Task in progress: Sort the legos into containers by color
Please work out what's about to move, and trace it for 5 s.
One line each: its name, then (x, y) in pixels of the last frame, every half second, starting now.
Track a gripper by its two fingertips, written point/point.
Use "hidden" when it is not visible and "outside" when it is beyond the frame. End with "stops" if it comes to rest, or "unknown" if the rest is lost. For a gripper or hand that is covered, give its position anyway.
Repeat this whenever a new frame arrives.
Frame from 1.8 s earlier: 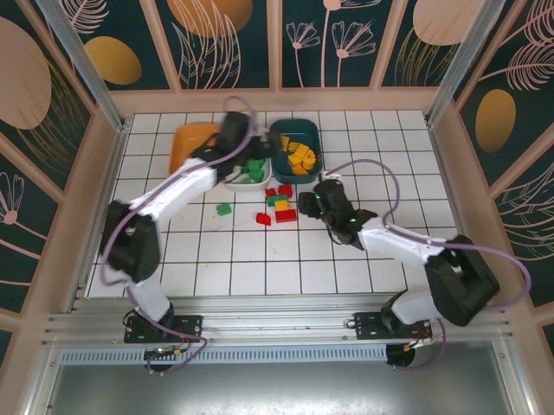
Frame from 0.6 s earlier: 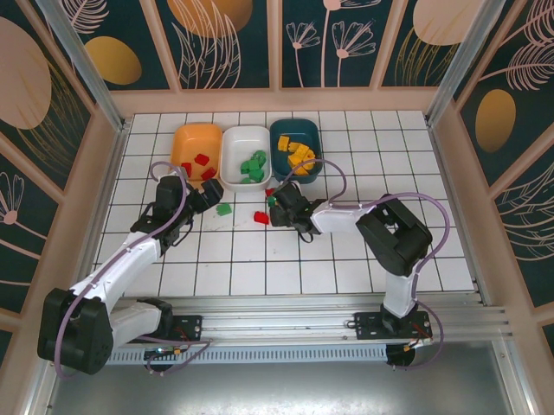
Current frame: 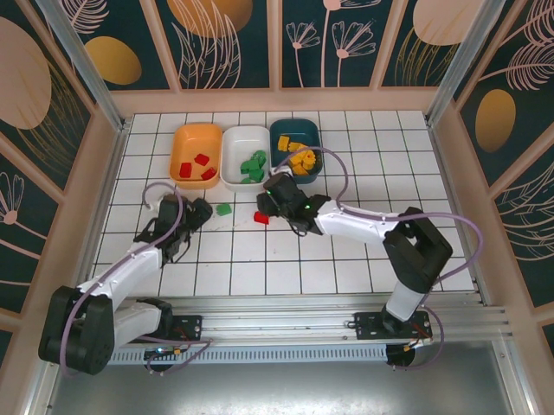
curved red lego brick: (261, 218) (261, 218) (261, 218) (261, 218) (261, 218) (261, 218) hidden hidden hidden hidden (198, 165)
robot's left gripper: (182, 226)/(203, 207) (179, 250)/(197, 229) (180, 251)/(198, 229) (182, 250)/(200, 229) (191, 228)/(214, 213) (245, 206)/(271, 207) (248, 218)/(269, 223) (256, 216)/(270, 219) (238, 189)/(252, 189) (186, 169)/(197, 162) (184, 161)/(204, 149)
robot's right gripper: (265, 199)/(283, 196) (208, 178)/(225, 172) (200, 167)/(216, 160) (193, 161)/(213, 152) (222, 168)/(243, 160) (319, 186)/(340, 191) (327, 185)/(348, 191) (328, 186)/(347, 192) (326, 185)/(345, 190) (309, 188)/(329, 191) (287, 193)/(310, 193)

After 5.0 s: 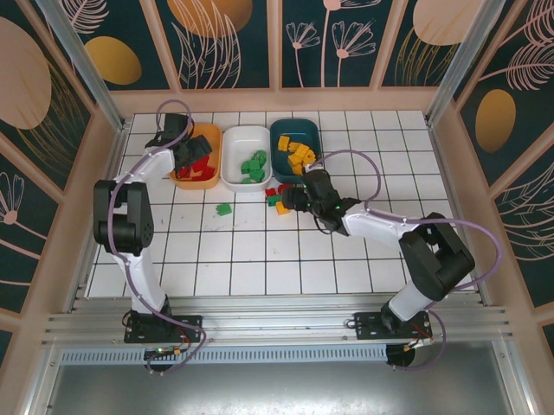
yellow lego brick: (283, 207) hidden hidden hidden hidden (308, 169) stops
robot's left gripper: (184, 161)/(204, 149) (187, 198)/(208, 183) (189, 206)/(209, 191) (191, 206)/(210, 192) (209, 220)/(230, 208) (205, 221)/(229, 210) (209, 212)/(231, 205) (214, 209)/(229, 206) (220, 209)/(231, 207) (237, 154)/(248, 152) (235, 152)/(251, 147)
robot's right gripper: (288, 193)/(310, 193) (273, 205)/(295, 200) (276, 209)/(291, 204) (280, 206)/(291, 203) (305, 160)/(317, 160) (298, 148)/(318, 149) (302, 164)/(323, 164) (309, 188)/(330, 189) (313, 193)/(334, 194) stops

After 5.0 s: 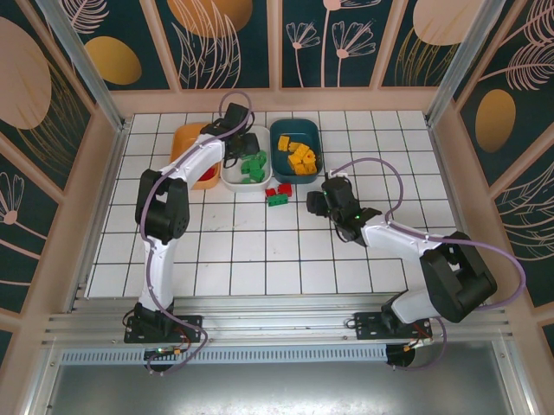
long green lego brick: (277, 200) hidden hidden hidden (252, 167) hidden hidden (238, 160) stops
red lego brick: (285, 190) hidden hidden hidden hidden (285, 191) hidden hidden hidden hidden (234, 165)
robot's left gripper: (235, 152)/(251, 147) (212, 164)/(240, 155) (192, 206)/(217, 193) (193, 203)/(218, 190) (194, 216)/(216, 200) (192, 225)/(212, 207) (193, 224)/(213, 206) (196, 226)/(215, 208) (196, 227)/(216, 209) (192, 221)/(213, 203) (168, 226)/(182, 202)
robot's right gripper: (314, 196)/(334, 196) (278, 200)/(302, 197) (267, 201)/(290, 197) (270, 202)/(287, 199) (259, 180)/(277, 177) (240, 162)/(261, 157) (268, 173)/(289, 170) (281, 186)/(300, 185) (280, 192)/(298, 191) (285, 193)/(296, 192) (245, 175)/(257, 174)

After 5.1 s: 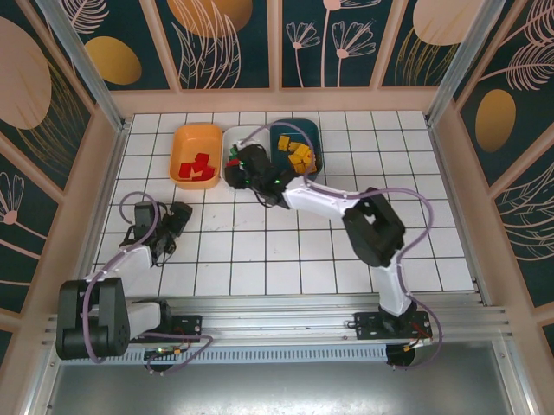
red lego brick: (234, 165) hidden (209, 161) stops
robot's left gripper: (174, 235)/(187, 211) (175, 231)/(187, 208) (171, 223)/(185, 200) (187, 220)/(204, 201) (187, 221)/(204, 202) (182, 221)/(200, 201) (150, 231)/(163, 205) (161, 233)/(176, 208) (143, 193)/(159, 170) (133, 200)/(154, 182) (130, 209)/(160, 196)
robot's right gripper: (231, 171)/(241, 168) (197, 164)/(209, 158) (224, 176)/(241, 169) (267, 189)/(288, 188) (264, 193)/(279, 192) (269, 199)/(277, 198) (215, 170)/(223, 168) (196, 169)/(213, 163) (233, 171)/(260, 158) (280, 166)/(310, 159) (316, 175)/(345, 170)

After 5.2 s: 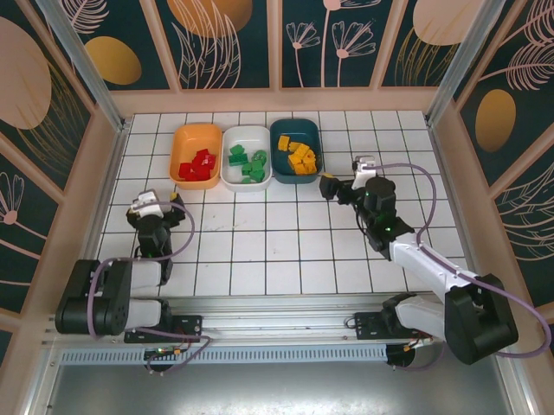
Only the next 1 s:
robot's right gripper: (326, 174)/(355, 171) (350, 194)/(380, 191) (368, 194)/(397, 196)

